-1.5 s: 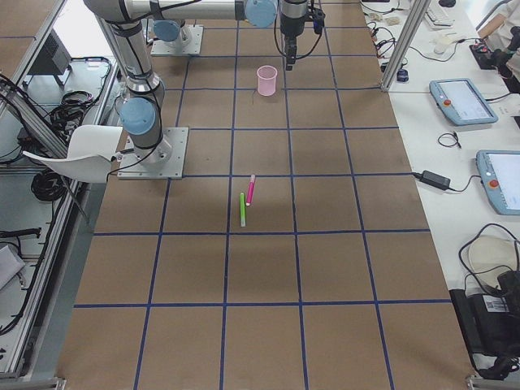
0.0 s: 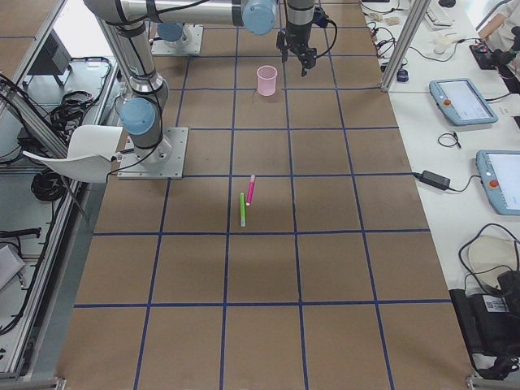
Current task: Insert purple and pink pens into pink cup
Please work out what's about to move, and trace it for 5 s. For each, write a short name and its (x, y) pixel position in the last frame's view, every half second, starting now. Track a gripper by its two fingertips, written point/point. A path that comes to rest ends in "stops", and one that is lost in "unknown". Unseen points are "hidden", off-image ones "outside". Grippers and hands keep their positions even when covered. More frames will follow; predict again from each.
pink pen: (250, 190) (250, 190) (250, 190) (250, 190) (250, 190) (250, 190) (251, 190) (251, 190) (253, 182) (257, 154) (259, 127)
left gripper: (284, 63)/(304, 76) (269, 104)/(291, 114) (254, 146)/(278, 153) (245, 171)/(270, 175) (242, 178)/(267, 181) (239, 186)/(264, 188) (243, 185)/(261, 186) (247, 184)/(258, 185) (250, 176)/(257, 176) (253, 148)/(260, 148) (256, 120)/(262, 120)

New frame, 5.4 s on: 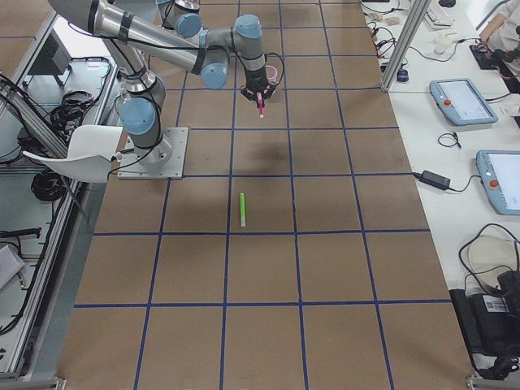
pink pen: (260, 105) (261, 92) (263, 79) (264, 66) (264, 72) (265, 79) hidden hidden hidden hidden hidden
left gripper: (257, 97)/(262, 97) (258, 85)/(264, 85) (259, 72)/(265, 72) (261, 60)/(266, 60) (260, 63)/(270, 62) (259, 66)/(273, 65) (264, 61)/(282, 62) (269, 55)/(293, 58) (275, 52)/(294, 61) (278, 49)/(288, 59) (280, 47)/(284, 59)

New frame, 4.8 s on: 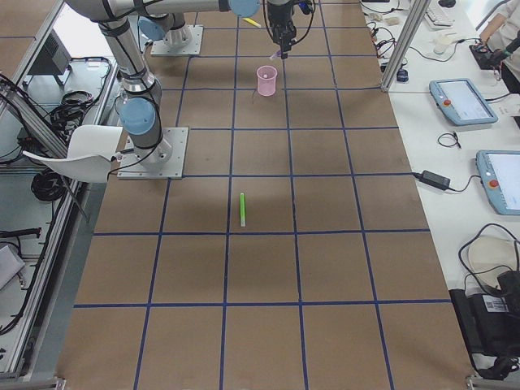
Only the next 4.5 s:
purple pen: (277, 54) (275, 59) (273, 64) (272, 68) (271, 71) (271, 74) stops
right gripper: (283, 52)/(282, 49) (282, 56)/(281, 53) (281, 61)/(280, 58) (281, 63)/(280, 60) (282, 65)/(280, 61) (282, 67)/(280, 63) outside outside outside outside

